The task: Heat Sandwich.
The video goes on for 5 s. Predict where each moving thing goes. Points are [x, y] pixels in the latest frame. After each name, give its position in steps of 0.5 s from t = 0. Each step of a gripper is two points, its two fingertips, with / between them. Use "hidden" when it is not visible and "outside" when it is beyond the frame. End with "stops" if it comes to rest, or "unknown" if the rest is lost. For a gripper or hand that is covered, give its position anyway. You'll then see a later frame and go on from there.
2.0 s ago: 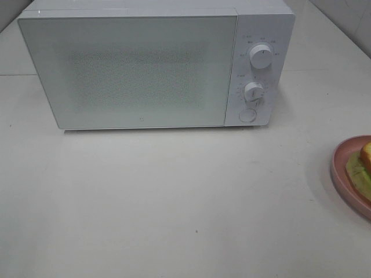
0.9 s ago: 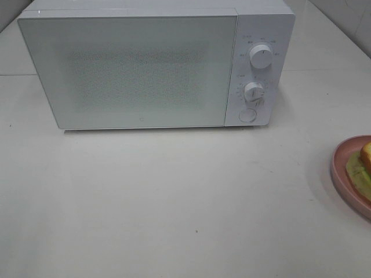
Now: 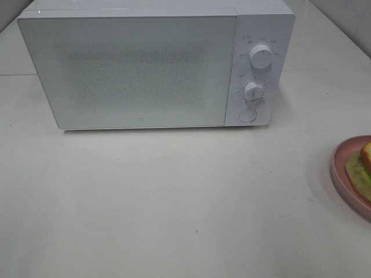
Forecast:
black robot gripper: outside outside outside outside [321, 89]/[333, 91] [297, 113]/[310, 117] [272, 141]/[286, 147] [273, 137]/[287, 139] [283, 142]/[292, 124] [287, 160]/[287, 127] [281, 155]/[281, 133]

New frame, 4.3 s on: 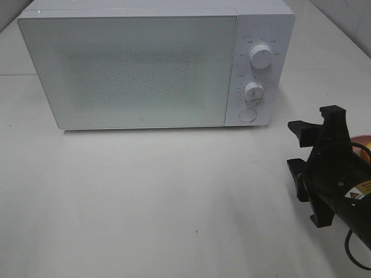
white microwave door: [136, 73] [136, 73] [136, 73] [136, 73] [136, 73] [136, 73] [136, 73] [136, 73] [132, 84] [119, 103] [106, 114]
black robot gripper: [289, 162]/[290, 125] [284, 157]/[284, 130] [278, 152]/[278, 136] [271, 145]/[271, 138] [260, 130]/[260, 125] [251, 118]/[251, 114] [248, 117]/[248, 112] [245, 117]/[245, 112] stops

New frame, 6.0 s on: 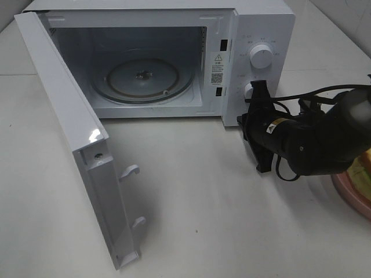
black robot gripper: [239, 122]/[239, 118] [251, 135]/[252, 131] [259, 148]/[264, 143] [281, 179]/[297, 178] [314, 185]/[335, 182] [332, 178]/[351, 169] [334, 180]/[352, 168] [321, 196]/[342, 179] [324, 202]/[343, 184] [333, 202]/[348, 186] [340, 199]/[350, 186]

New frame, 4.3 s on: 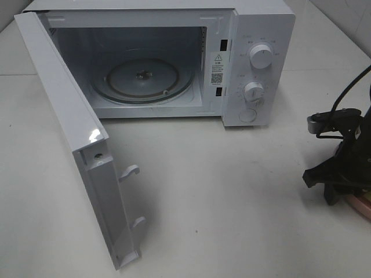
pink plate with sandwich: [370, 176] [370, 176] [370, 176] [370, 175] [370, 171] [370, 167] [361, 163] [332, 159] [299, 151] [269, 143] [250, 142]
black robot gripper: [331, 203]/[347, 185] [337, 200]/[349, 186] [342, 199]/[350, 188] [344, 199]/[350, 190] [347, 198]/[352, 189] [350, 197]/[354, 188] [346, 197]/[350, 187] [333, 196]/[335, 186] [315, 188]/[317, 177] [295, 176]/[297, 165] [281, 174]/[284, 163]

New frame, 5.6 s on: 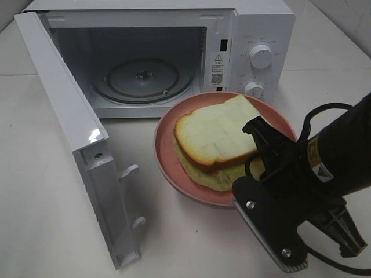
pink plate with sandwich: [225, 149] [230, 146] [214, 139] [193, 129] [176, 115] [164, 109] [155, 103] [150, 96] [145, 89] [146, 84] [146, 81]
black robot gripper: [268, 178]/[271, 169] [275, 171]/[278, 162] [258, 163]/[261, 154] [233, 150]/[236, 140] [209, 134]/[213, 125] [194, 125]/[197, 117] [182, 119]/[185, 111] [173, 111]/[175, 103] [163, 103]/[166, 96] [158, 97]/[160, 91] [156, 95]/[157, 88]

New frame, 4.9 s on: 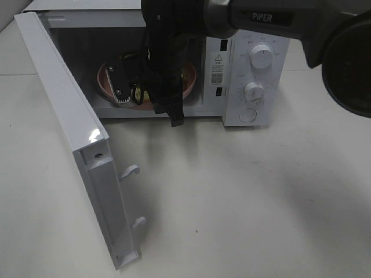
black robot gripper: [155, 95]/[157, 89] [157, 93]/[158, 86] [156, 96]/[157, 87] [155, 101]/[157, 84] [155, 104]/[157, 82] [159, 105]/[162, 80] [171, 111]/[175, 79] [187, 122]/[192, 80] [204, 133]/[211, 83] [222, 146]/[238, 93] [238, 154]/[262, 107]

